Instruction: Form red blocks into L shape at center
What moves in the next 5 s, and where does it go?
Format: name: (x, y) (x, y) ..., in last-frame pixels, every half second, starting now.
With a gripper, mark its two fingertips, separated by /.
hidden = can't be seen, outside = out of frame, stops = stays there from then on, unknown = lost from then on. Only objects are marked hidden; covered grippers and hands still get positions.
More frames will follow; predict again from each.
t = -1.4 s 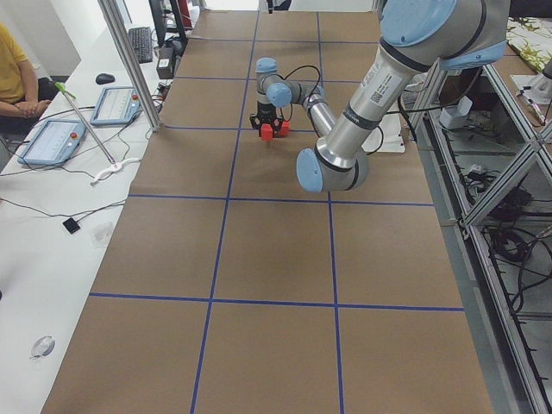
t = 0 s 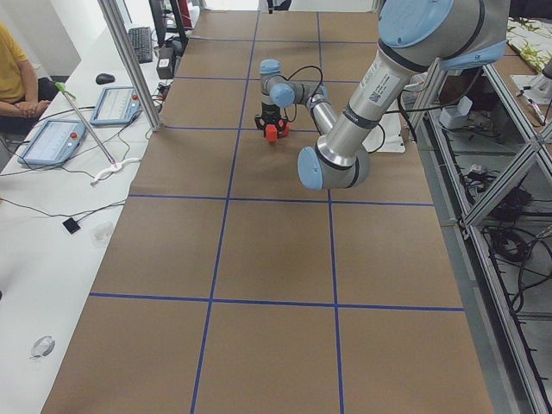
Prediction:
robot's left gripper: (266, 137)/(277, 138) (267, 138)/(278, 138) (267, 138)/(278, 139) (268, 139)/(279, 139) (268, 138)/(279, 139) (268, 138)/(279, 139) (268, 139)/(279, 139) (268, 139)/(279, 140) (264, 138)/(280, 139) (260, 134)/(279, 135) (252, 126)/(272, 128)

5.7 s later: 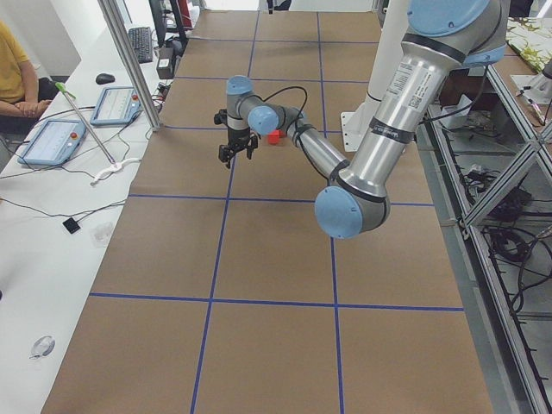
robot's left gripper: (228, 166)/(248, 158) (223, 227)/(237, 208) (227, 303)/(238, 274) (244, 335)/(252, 300) (239, 333)/(249, 299) (243, 315)/(251, 284) (250, 310)/(256, 280) stops

